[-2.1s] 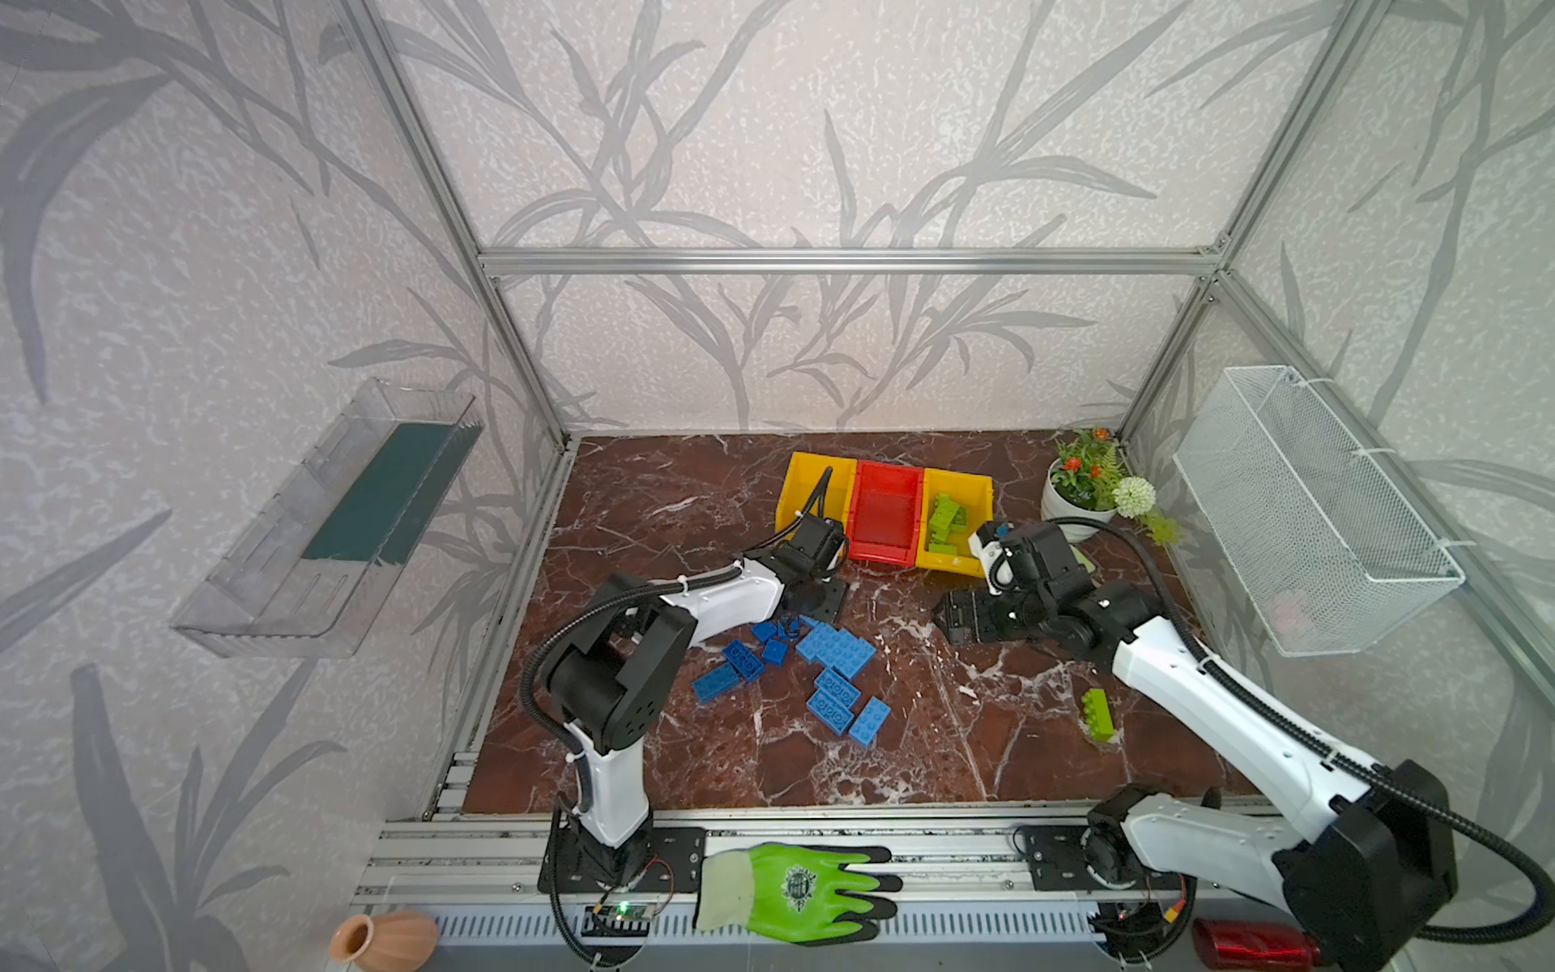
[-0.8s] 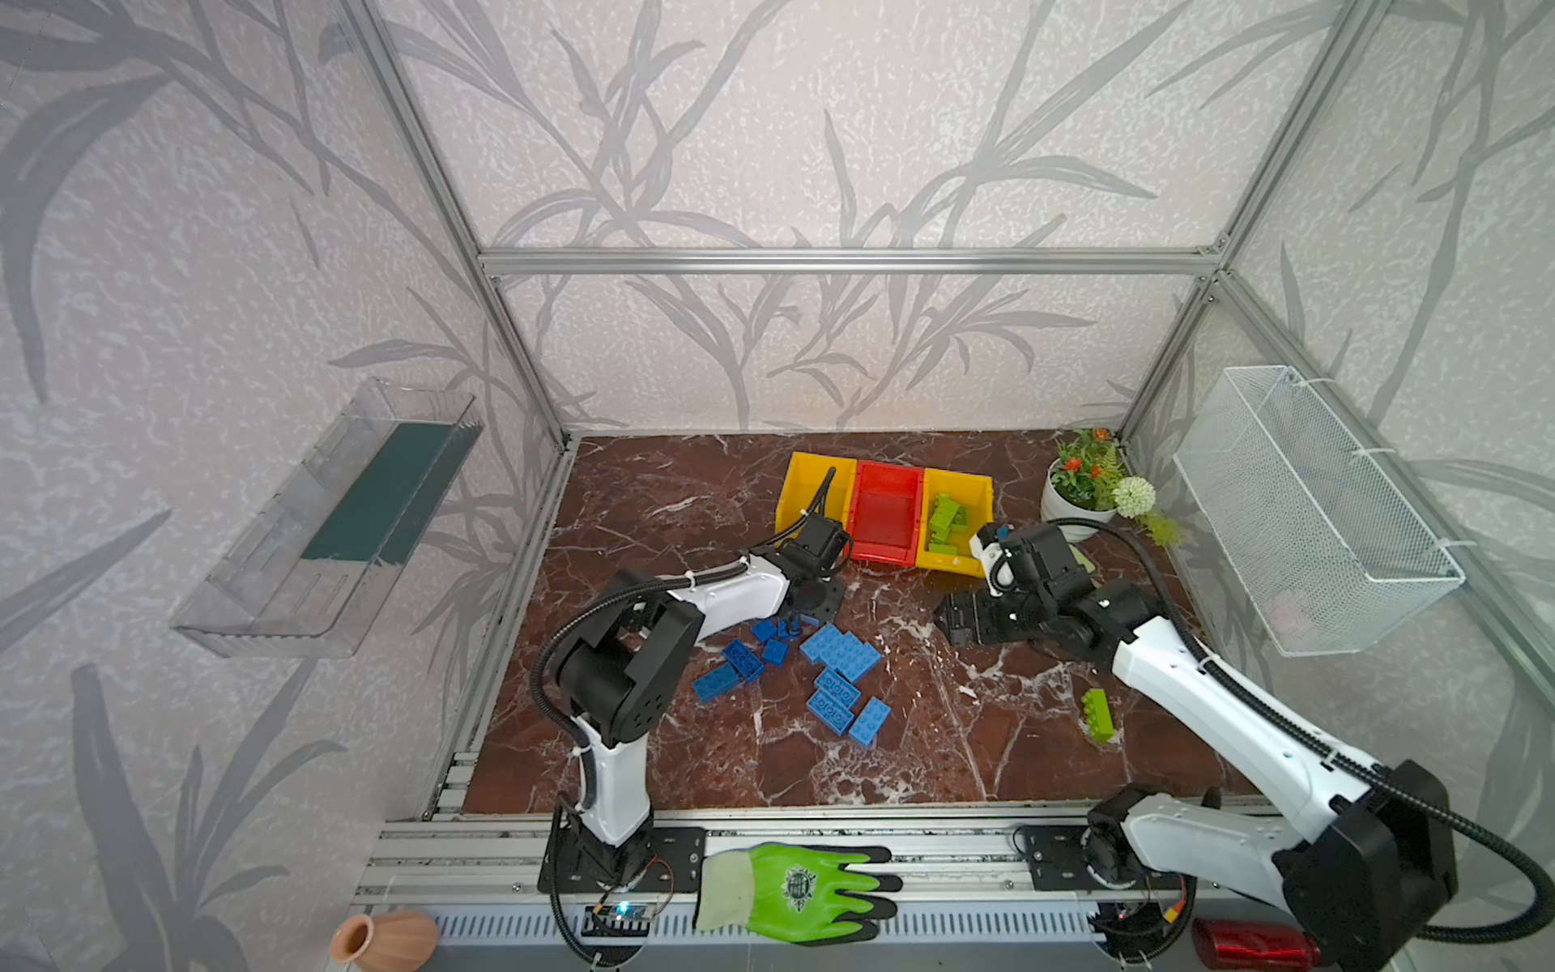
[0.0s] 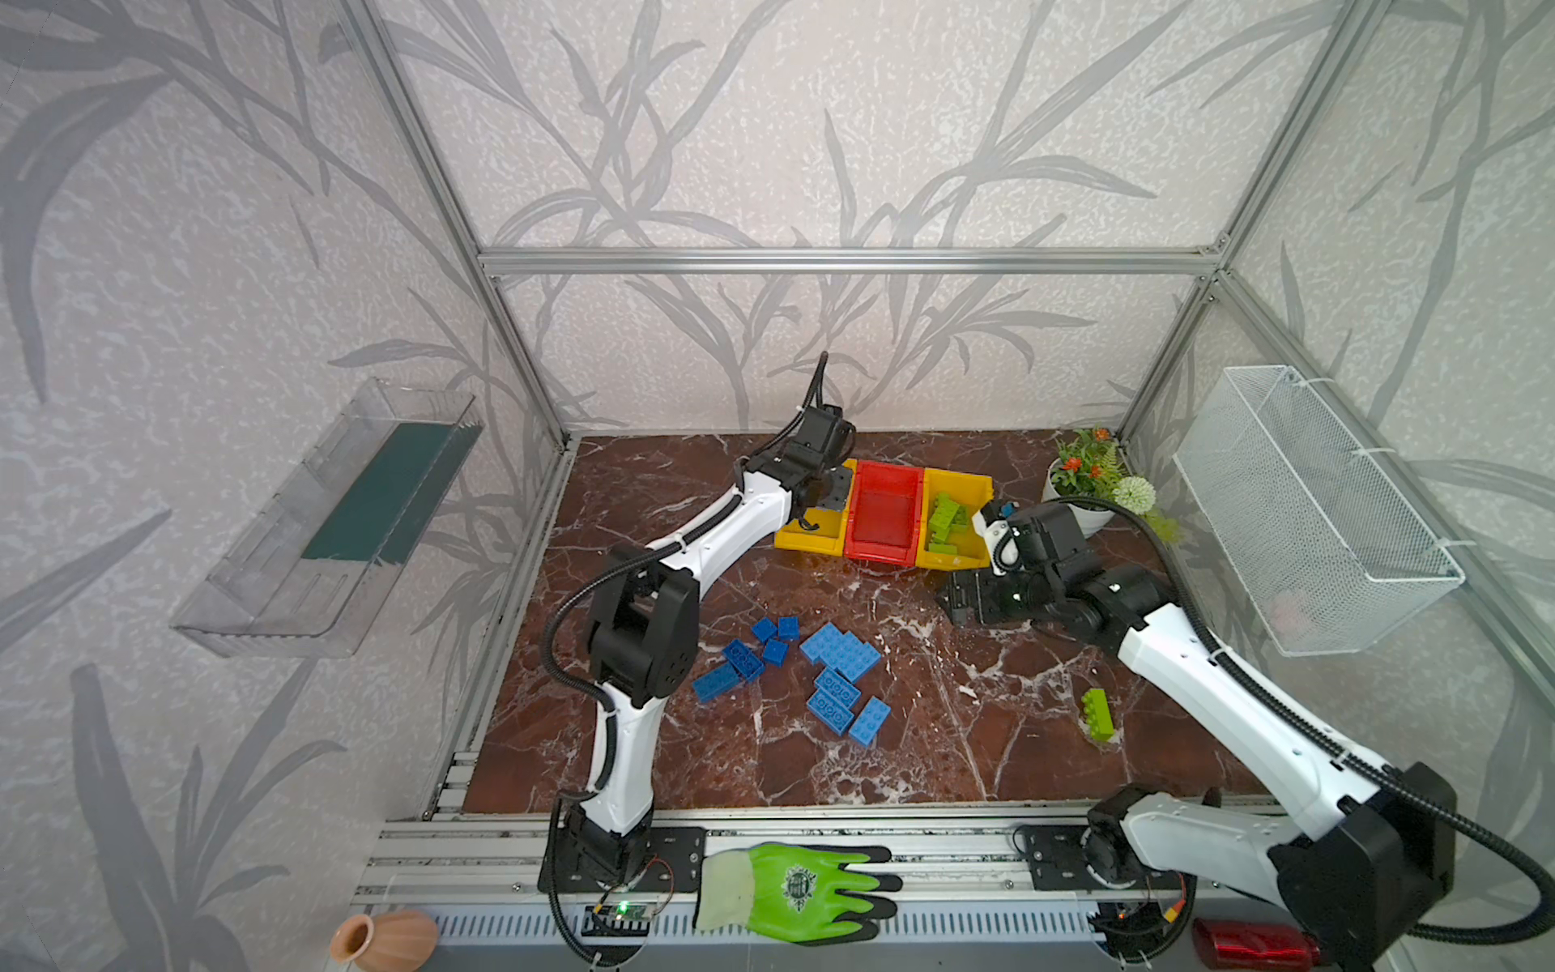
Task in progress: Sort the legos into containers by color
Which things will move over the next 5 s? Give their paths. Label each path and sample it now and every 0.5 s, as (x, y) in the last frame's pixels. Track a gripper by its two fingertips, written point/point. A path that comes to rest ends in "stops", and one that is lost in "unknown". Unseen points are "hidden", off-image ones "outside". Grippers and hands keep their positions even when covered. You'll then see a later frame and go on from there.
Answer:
light blue lego brick: (870, 722) (870, 722) (870, 722) (870, 722) (870, 722) (870, 722) (870, 722) (870, 722) (870, 722) hidden (872, 656)
left gripper: (802, 518)/(824, 520) (802, 507)/(829, 509) (803, 508)/(833, 511) (796, 573)/(826, 574) (781, 650)/(812, 649) (796, 684)/(831, 684) (820, 706)/(857, 710) (843, 729)/(884, 736) (845, 734)/(880, 739) (855, 739)/(884, 744) (864, 676)/(891, 685)
right gripper: (940, 593)/(950, 625) (946, 590)/(954, 620) (950, 590)/(957, 620) (947, 608)/(956, 640) (941, 632)/(953, 663) (953, 644)/(964, 677) (968, 654)/(979, 687) (984, 663)/(994, 697) stops

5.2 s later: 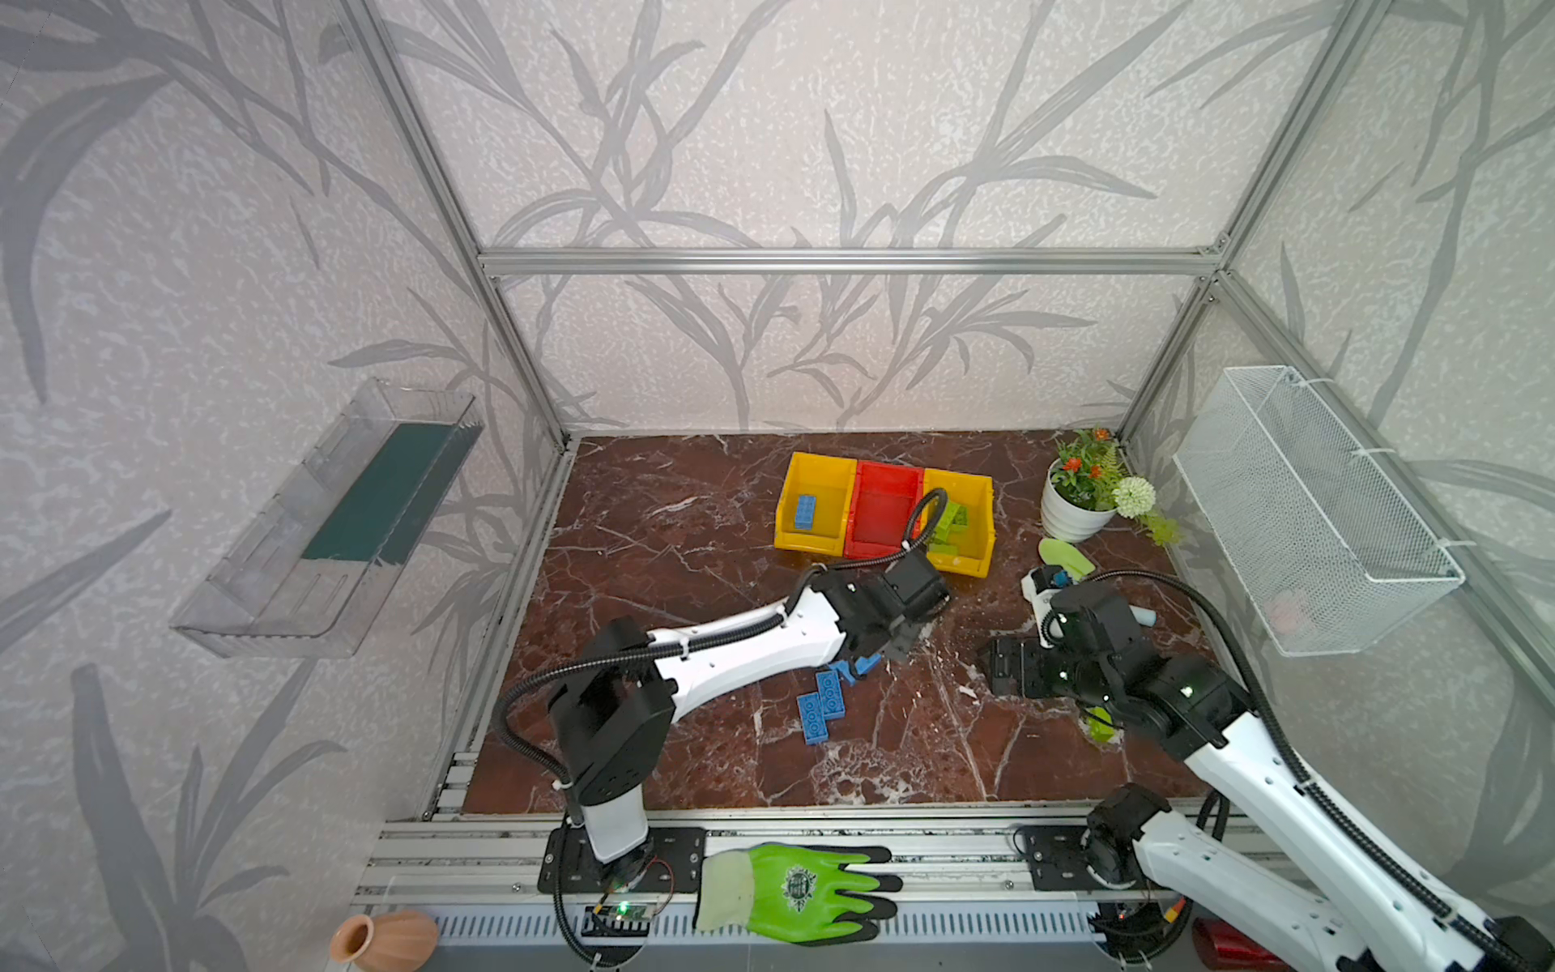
light blue lego brick: (872, 656) hidden hidden (824, 505) stops
left gripper: (867, 651)/(894, 661) (830, 536)/(853, 539) (810, 489)/(835, 492) (805, 519)/(837, 521) (799, 603)/(833, 603) (793, 686)/(829, 685) (792, 742)/(826, 740) (792, 746)/(821, 745) (785, 728)/(812, 728) (788, 689)/(815, 689) (798, 598)/(823, 598)
right gripper: (979, 656)/(989, 693) (965, 642)/(975, 677) (955, 630)/(967, 664) (953, 627)/(963, 661) (956, 634)/(967, 668) (958, 642)/(970, 676) stops

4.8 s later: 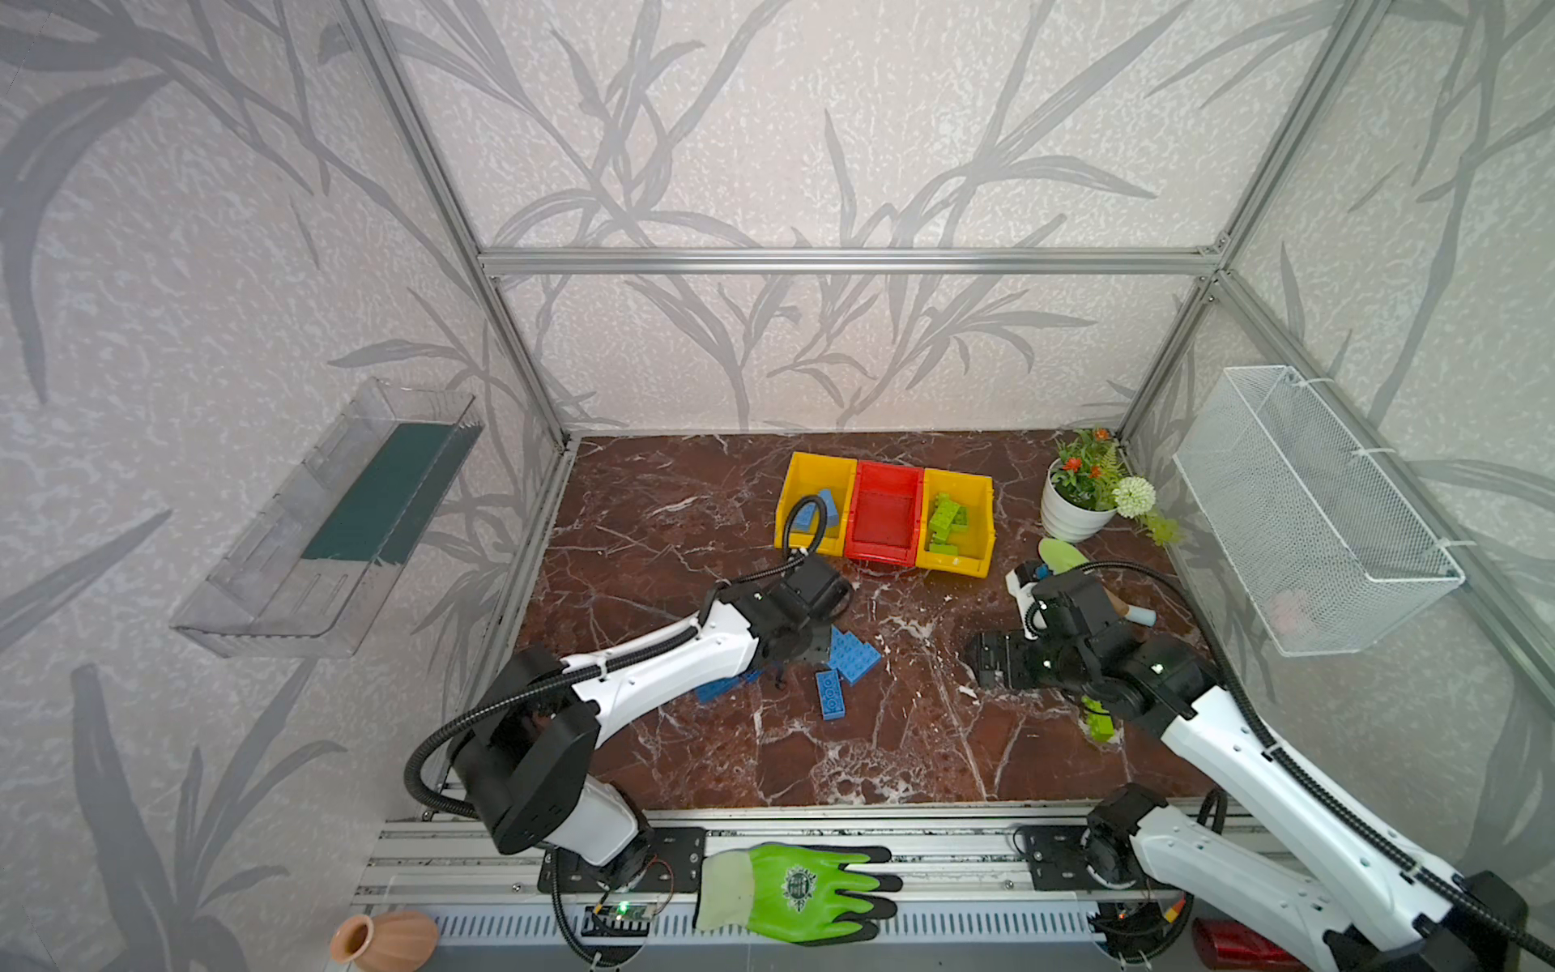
light blue lego brick: (831, 695) (831, 695) (831, 695) (831, 695) (831, 695) hidden hidden hidden hidden (814, 505) (816, 508)
left gripper: (794, 661)/(821, 661) (802, 527)/(826, 527) (804, 492)/(830, 495) (798, 534)/(833, 534) (794, 620)/(829, 620) (806, 681)/(843, 681) (816, 718)/(850, 718) (816, 675)/(842, 676) (810, 584)/(835, 586) (805, 514)/(834, 515) (791, 533)/(821, 532)
right gripper: (965, 649)/(974, 685) (962, 642)/(974, 678) (959, 631)/(971, 667) (957, 629)/(969, 665) (959, 639)/(971, 673) (965, 652)/(976, 688) (969, 660)/(979, 697) (965, 656)/(977, 693) (957, 644)/(969, 680) (948, 621)/(960, 655) (940, 616)/(952, 649)

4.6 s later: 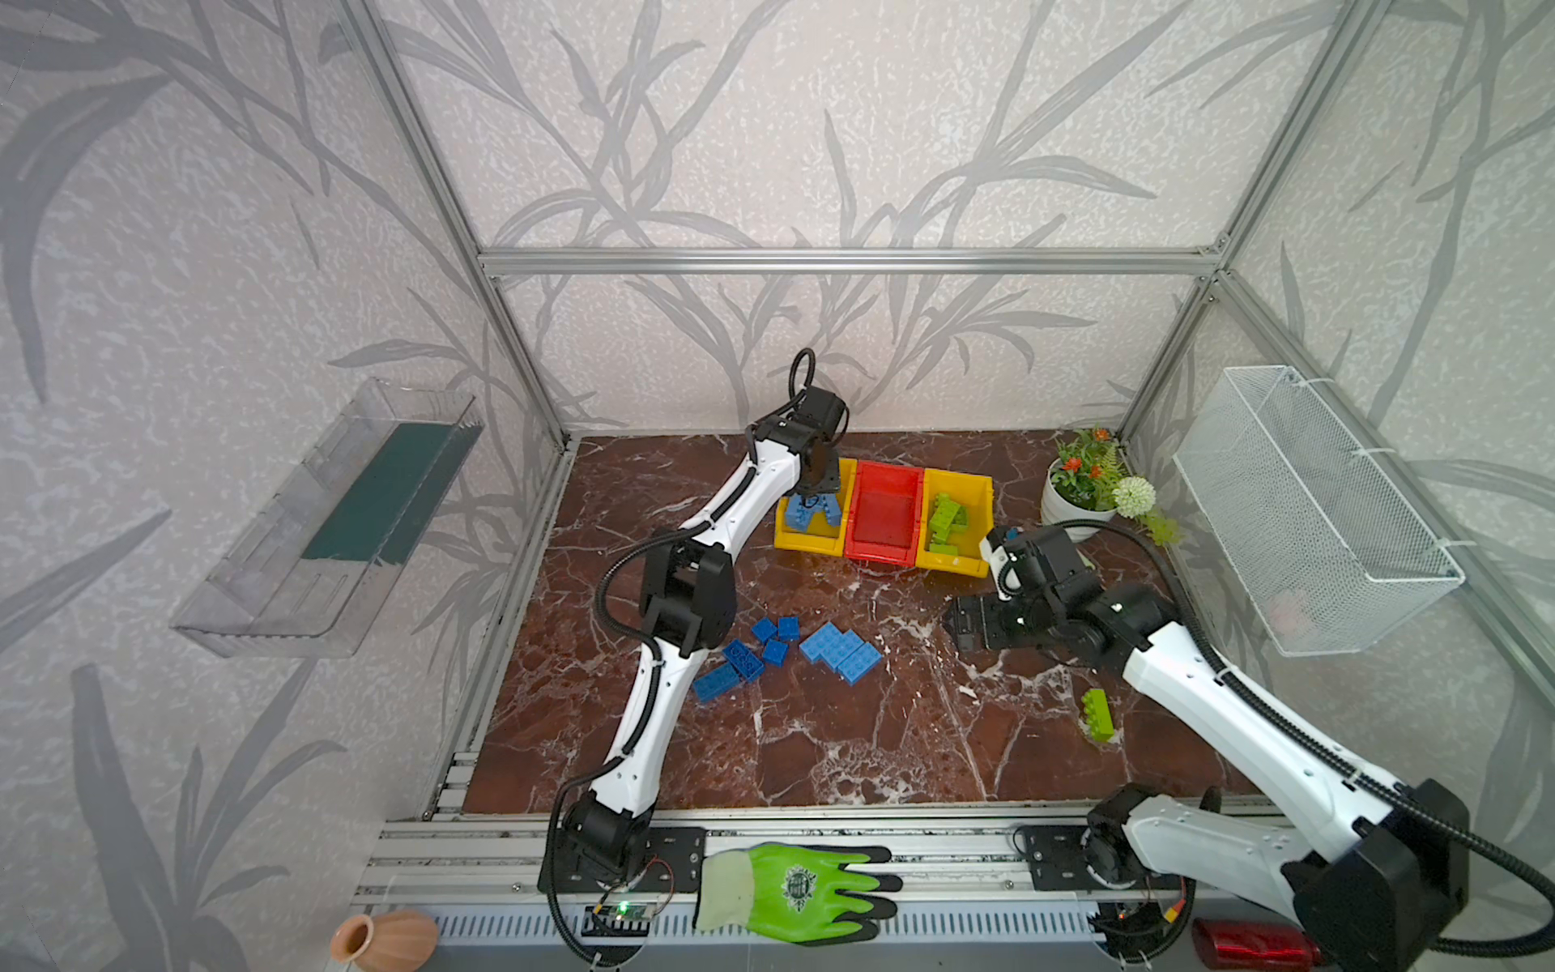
left gripper: (804, 496)/(833, 496) (787, 547)/(817, 546) (768, 597)/(799, 594) (743, 644)/(775, 637) (728, 660)/(759, 651) (722, 666)/(753, 656) (721, 667)/(752, 657) (721, 665)/(752, 656) (725, 657)/(756, 649) stops
right gripper: (945, 615)/(957, 649) (938, 616)/(951, 649) (924, 621)/(936, 652) (877, 639)/(892, 671) (838, 652)/(858, 683) (830, 659)/(851, 686) (832, 664)/(851, 686) (830, 641)/(847, 658) (808, 578)/(826, 595) (787, 515)/(804, 532) (795, 519)/(813, 539)

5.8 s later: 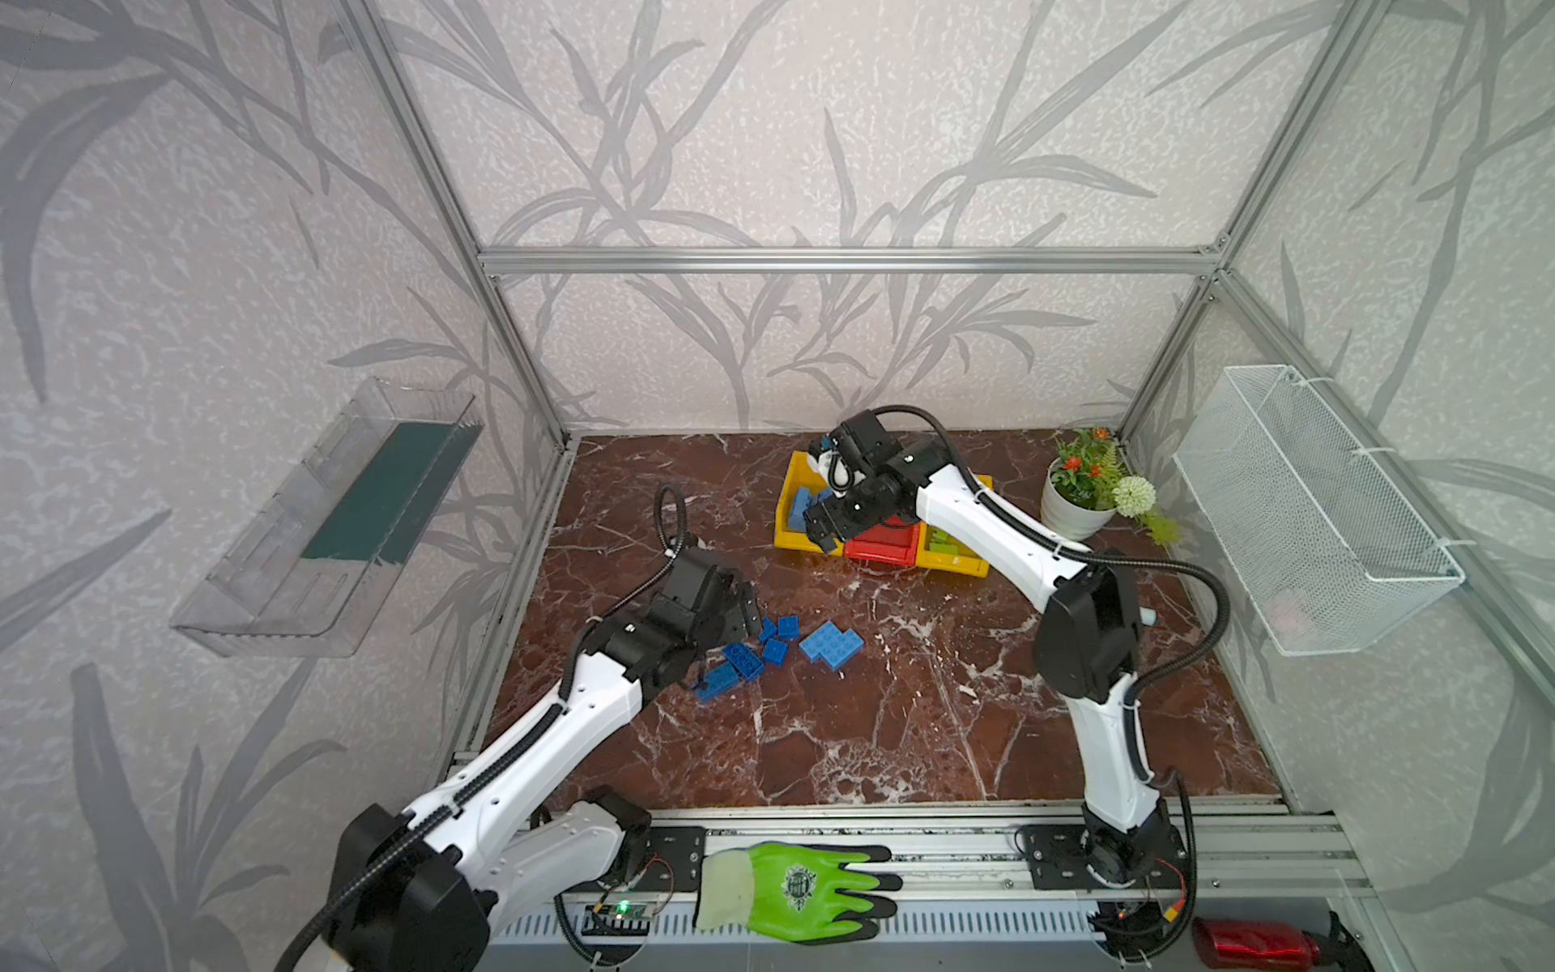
light blue lego brick: (841, 651) (841, 651) hidden hidden hidden hidden (812, 518) (812, 516) hidden (812, 515) (812, 515)
left gripper: (726, 646)/(761, 637) (726, 685)/(757, 673) (722, 700)/(754, 688) (718, 700)/(750, 688) (715, 699)/(746, 687) (725, 681)/(754, 669) (732, 652)/(764, 642) (736, 635)/(767, 627) (725, 652)/(757, 640) (713, 680)/(743, 668) (709, 688)/(740, 676)
right gripper: (807, 525)/(826, 549) (817, 620)/(840, 645) (819, 654)/(841, 678) (815, 651)/(837, 672) (820, 647)/(839, 664) (805, 584)/(824, 601) (794, 521)/(811, 538) (792, 500)/(813, 521) (794, 514)/(814, 538) (802, 625)/(826, 651) (792, 643)/(814, 667)

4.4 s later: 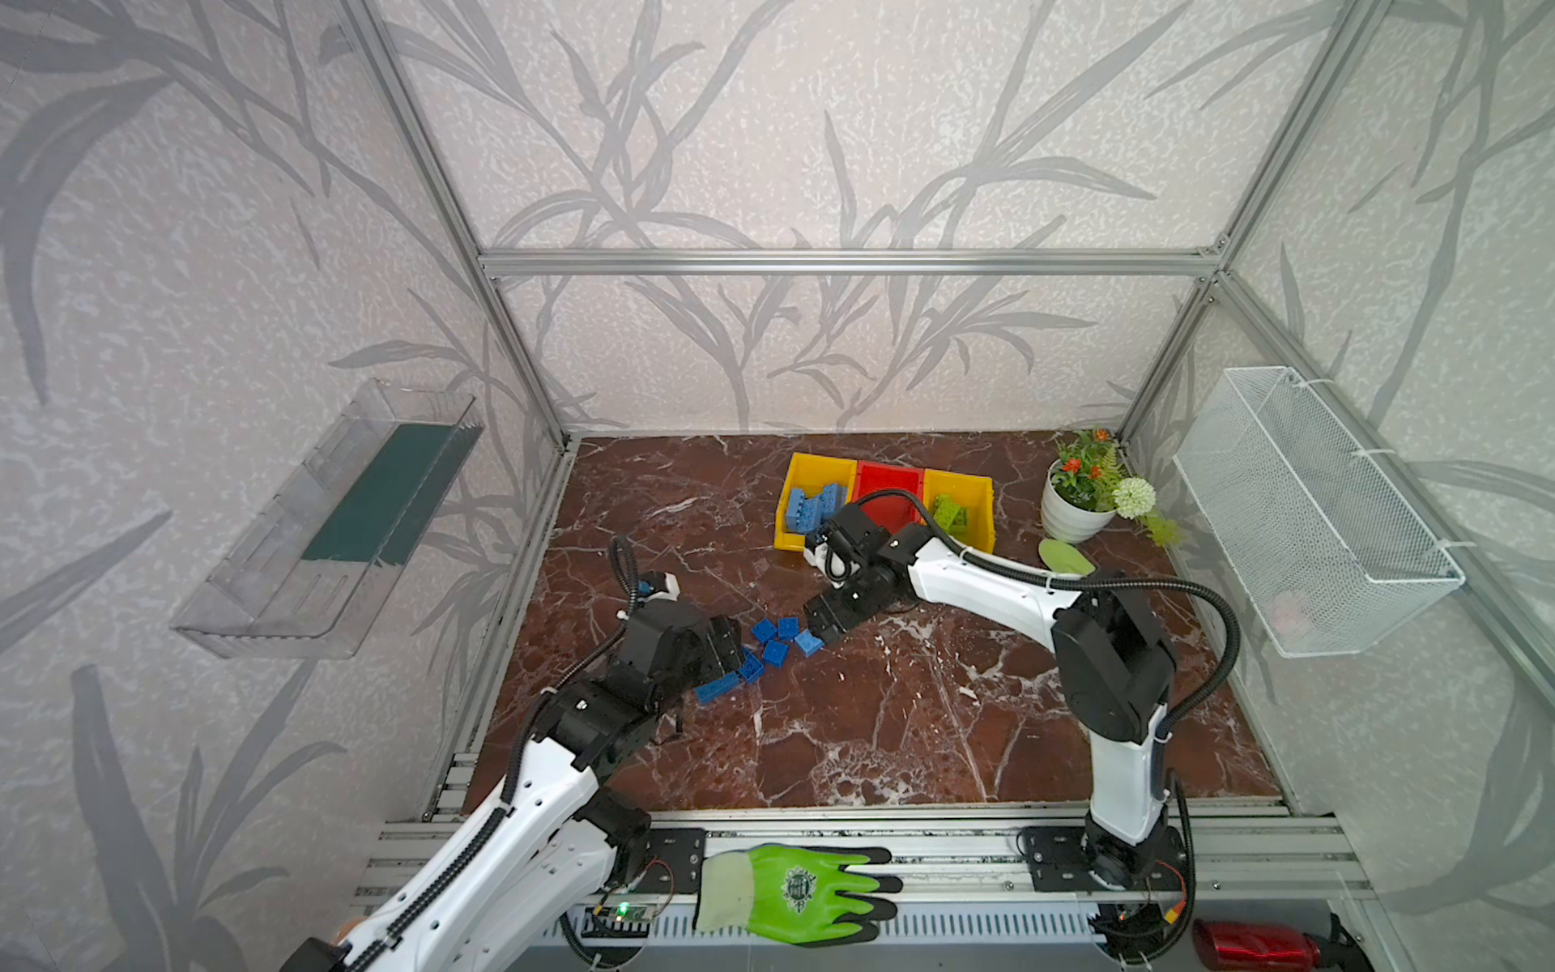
light blue lego brick: (816, 634) hidden hidden hidden hidden hidden hidden hidden (819, 491) stops
left gripper: (714, 678)/(743, 666) (709, 688)/(741, 676) (706, 689)/(738, 677) (706, 688)/(738, 677) (715, 673)/(746, 663) (727, 640)/(759, 630) (729, 624)/(761, 614) (731, 621)/(763, 611) (731, 613)/(763, 603) (736, 633)/(767, 624) (758, 630)/(789, 623)
right gripper: (804, 620)/(829, 646) (792, 644)/(814, 668) (794, 641)/(814, 661) (793, 627)/(812, 644) (785, 569)/(804, 586) (786, 491)/(803, 508) (792, 492)/(810, 510) (794, 486)/(813, 511) (805, 486)/(822, 512) (851, 547)/(870, 575) (898, 601)/(916, 632)

